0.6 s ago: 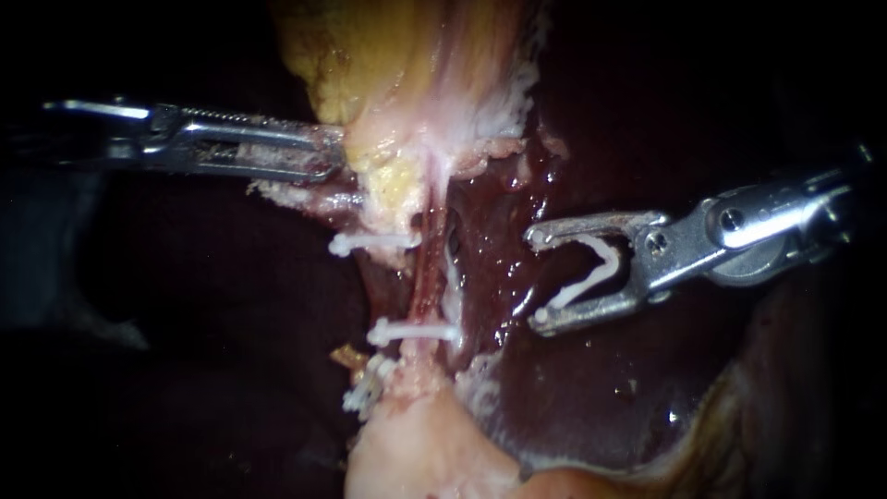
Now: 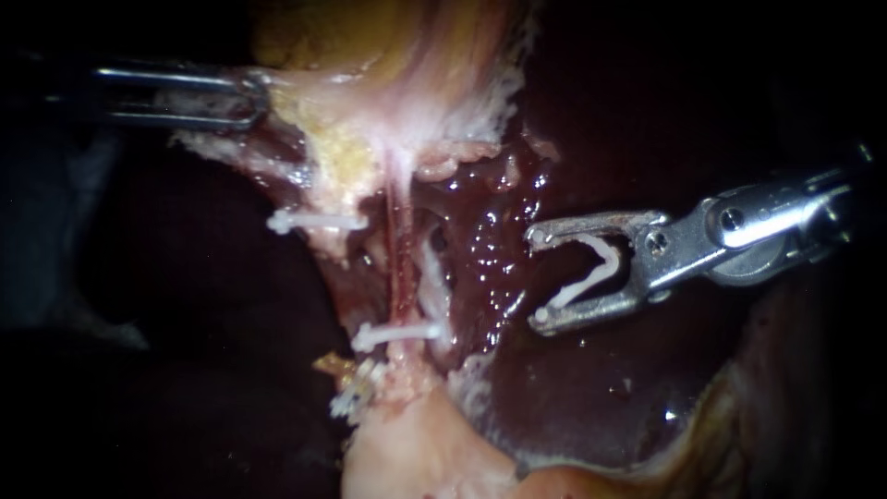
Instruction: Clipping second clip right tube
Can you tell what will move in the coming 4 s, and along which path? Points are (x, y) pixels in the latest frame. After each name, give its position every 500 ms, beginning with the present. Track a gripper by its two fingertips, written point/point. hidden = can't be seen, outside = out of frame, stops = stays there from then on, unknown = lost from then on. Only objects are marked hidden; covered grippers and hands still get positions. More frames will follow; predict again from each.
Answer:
white surgical clip: (581, 270) (541, 278) (500, 286) (427, 299) (371, 324) (375, 336) (378, 347) (373, 353) (362, 354)
yellow gallbladder: (388, 75) (378, 75) (369, 75) stops
left gripper: (269, 87)/(265, 118) (252, 76)/(246, 110) (234, 65)/(227, 103) (238, 68)/(231, 107) stops
right gripper: (529, 234)/(535, 326) (491, 245)/(491, 333) (452, 255)/(446, 341) (388, 271)/(376, 352) (334, 298)/(324, 370) (332, 310)/(327, 384) (331, 321)/(329, 398) (323, 334)/(322, 395) (312, 348)/(308, 380)

